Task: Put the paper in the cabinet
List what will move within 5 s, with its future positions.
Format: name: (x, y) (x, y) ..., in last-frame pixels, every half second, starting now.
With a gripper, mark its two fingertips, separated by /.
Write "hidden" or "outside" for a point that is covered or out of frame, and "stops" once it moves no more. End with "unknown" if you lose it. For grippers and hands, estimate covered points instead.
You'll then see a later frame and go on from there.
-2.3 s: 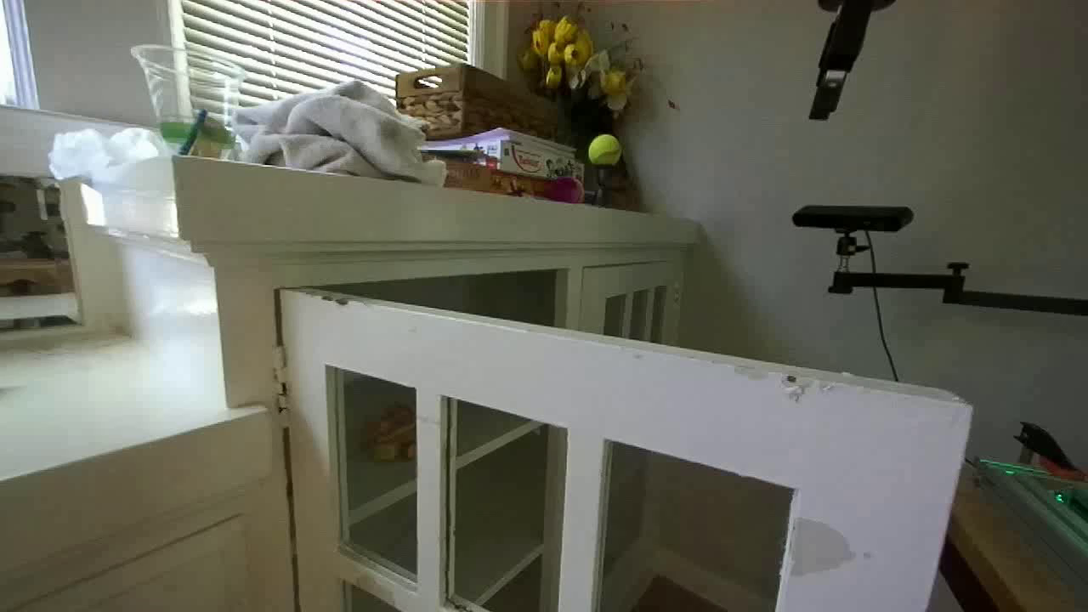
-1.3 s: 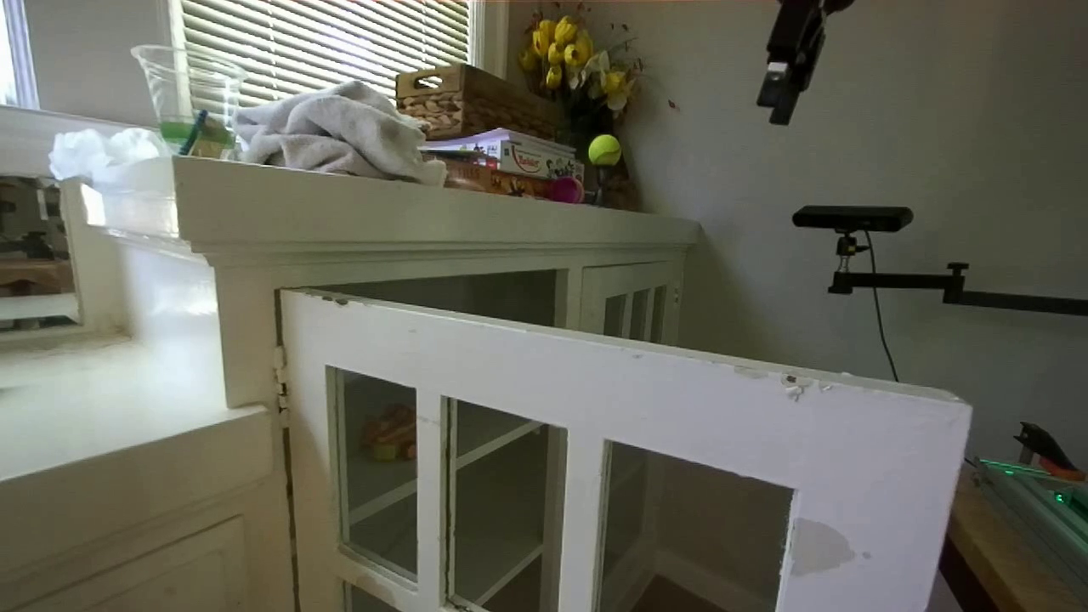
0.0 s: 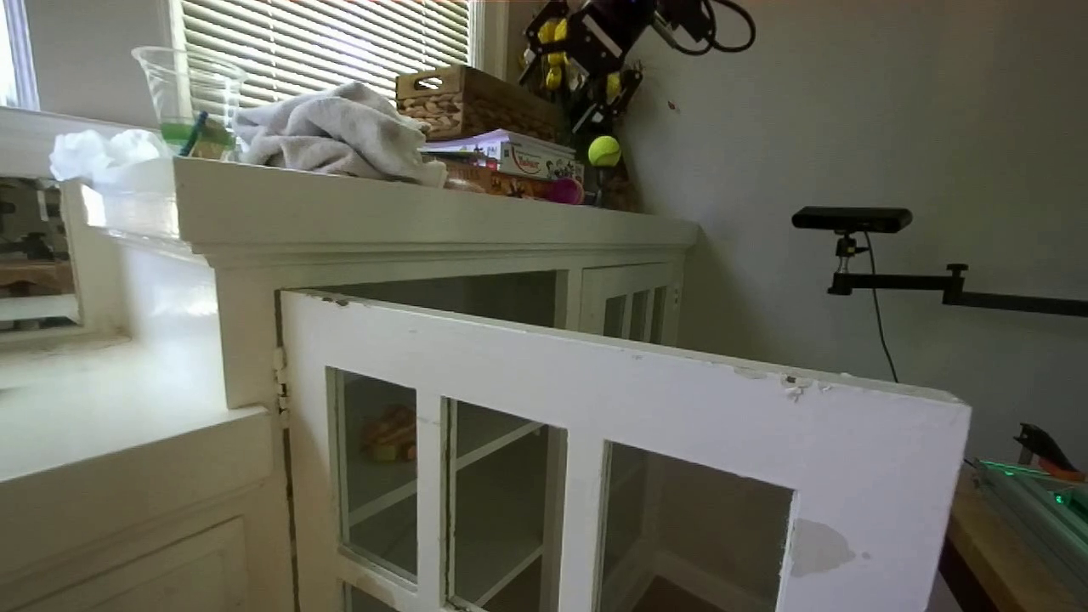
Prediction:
gripper: (574, 133)/(522, 88) (535, 150)/(490, 102) (515, 160)/(475, 111) (514, 160)/(476, 110) (514, 160)/(477, 109) (513, 160)/(480, 108) (506, 166)/(483, 129) (505, 176)/(484, 140) (499, 176)/(484, 150) (494, 171)/(487, 159) (492, 166)/(492, 166)

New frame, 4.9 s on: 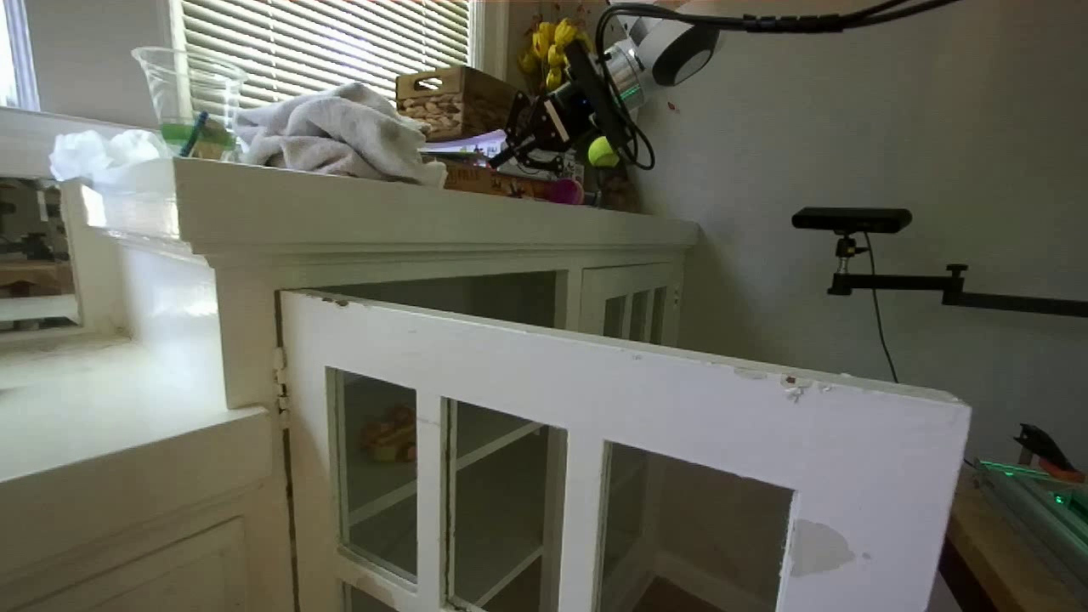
gripper: (492, 166)/(492, 166) (493, 167)/(492, 166) (499, 170)/(493, 159) (518, 182)/(496, 142) (521, 182)/(494, 128) (505, 179)/(485, 120) (494, 178)/(479, 119) (479, 164)/(471, 128) (474, 154)/(470, 131) (472, 144)/(472, 143) (473, 142)/(472, 141)

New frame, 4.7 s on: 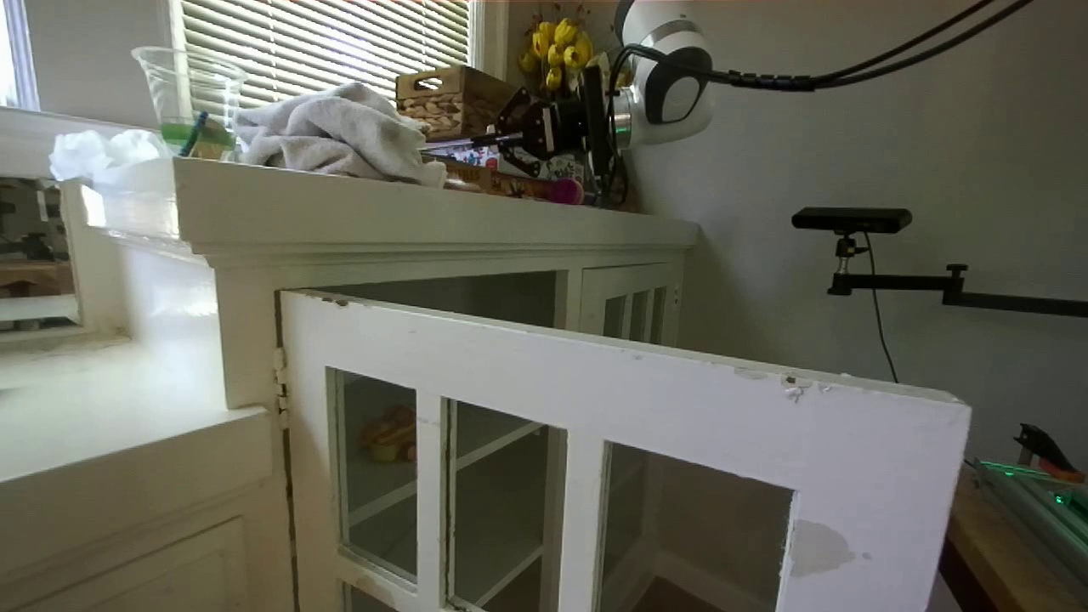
printed paper card: (456, 144) (456, 140) (454, 119) (505, 112) (564, 108) (622, 107) (675, 162) (676, 203) (666, 253) (657, 296) (646, 314)
gripper: (472, 144)/(472, 143) (473, 137)/(473, 136) (485, 109)/(485, 107) (520, 77)/(520, 76) (589, 63)/(588, 61) (672, 82)/(672, 80) (732, 140)/(732, 139) (731, 185)/(730, 183) (709, 248)/(709, 246) (697, 293)/(696, 292) (677, 330)/(677, 329)

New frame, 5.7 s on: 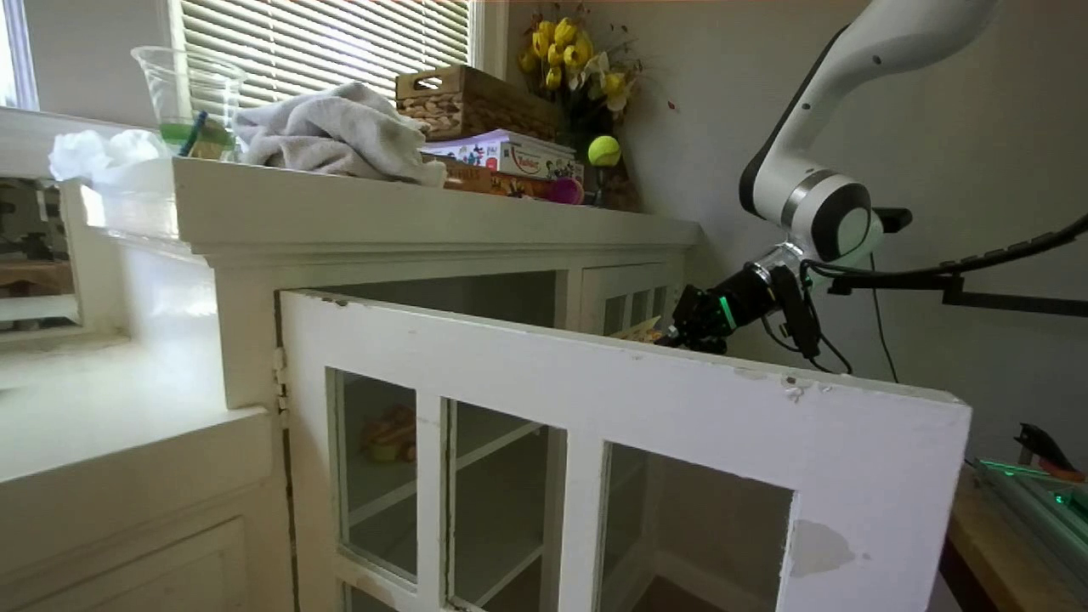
printed paper card: (631, 337) (633, 346) (635, 350) (637, 354) hidden hidden hidden (515, 422) (488, 420) (475, 421) (466, 422)
gripper: (659, 350)/(659, 349) (663, 363)/(662, 362) (663, 368)/(662, 367) (665, 371)/(664, 370) (662, 385)/(661, 383) (633, 409)/(633, 408) (601, 420)/(601, 418) (561, 427)/(561, 426) (528, 424)/(527, 423) (513, 432)/(512, 431) (504, 432)/(504, 431)

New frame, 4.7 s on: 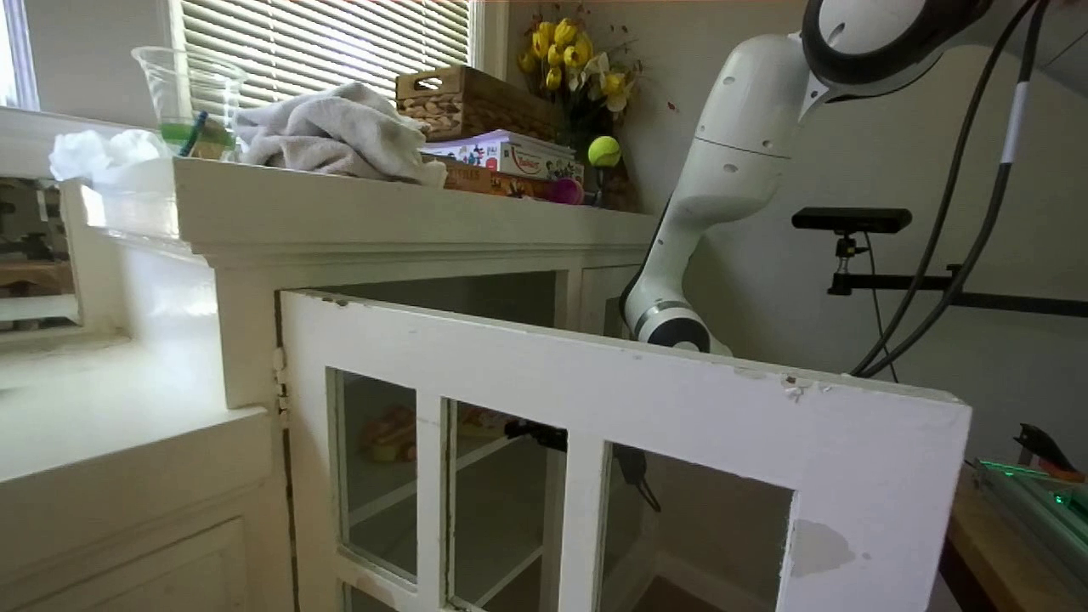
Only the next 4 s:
gripper: (508, 433)/(508, 432) (503, 435)/(500, 430) (508, 452)/(494, 423) (520, 458)/(497, 416) (562, 443)/(530, 407) (618, 438)/(576, 413) (675, 448)/(632, 436) (690, 412)/(655, 404) (692, 408)/(657, 400)

